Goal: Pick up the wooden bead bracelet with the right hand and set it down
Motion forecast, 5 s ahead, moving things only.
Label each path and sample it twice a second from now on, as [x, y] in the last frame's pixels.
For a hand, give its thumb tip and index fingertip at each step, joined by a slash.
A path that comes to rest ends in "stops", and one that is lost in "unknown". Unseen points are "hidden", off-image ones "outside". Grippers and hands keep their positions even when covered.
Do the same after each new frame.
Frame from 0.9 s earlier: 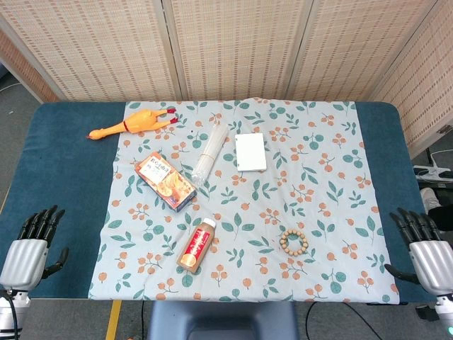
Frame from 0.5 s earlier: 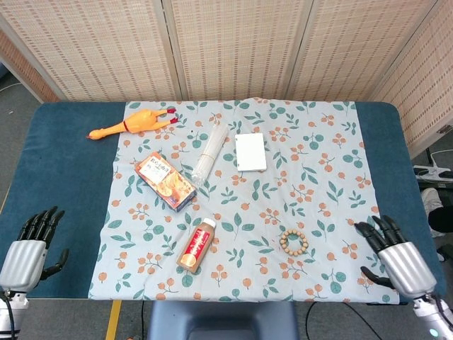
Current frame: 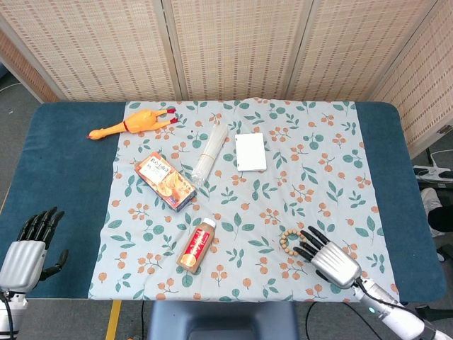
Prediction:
wooden bead bracelet: [294, 242] [294, 242] [299, 246] [293, 248] [289, 224] [281, 219] [270, 232] [263, 242] [263, 241] [267, 241] [259, 242]
right robot hand: [316, 272]/[294, 249] [304, 258]/[294, 245] [300, 258]/[293, 245] [291, 252]/[291, 244] [294, 219]/[289, 219] [295, 208]/[278, 212] [284, 221]/[267, 225] [272, 234]/[263, 239] [270, 238]/[261, 241] [269, 233]/[255, 241] [264, 243]/[250, 246]

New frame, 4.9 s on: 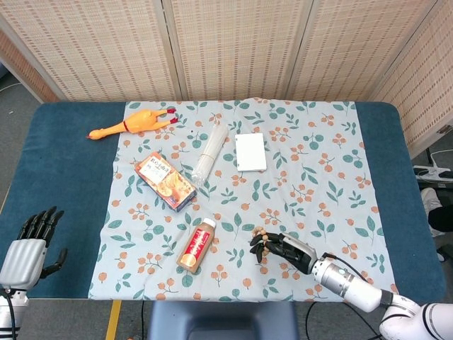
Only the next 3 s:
wooden bead bracelet: [261, 241] [251, 247] [249, 252] [257, 244] [292, 215] [333, 224] [341, 244]
right robot hand: [265, 244]/[251, 244] [256, 242]/[243, 254] [255, 246]/[241, 259] [262, 239]/[248, 249] [304, 235]/[292, 222] [332, 233]/[326, 224] [350, 262]/[336, 245]

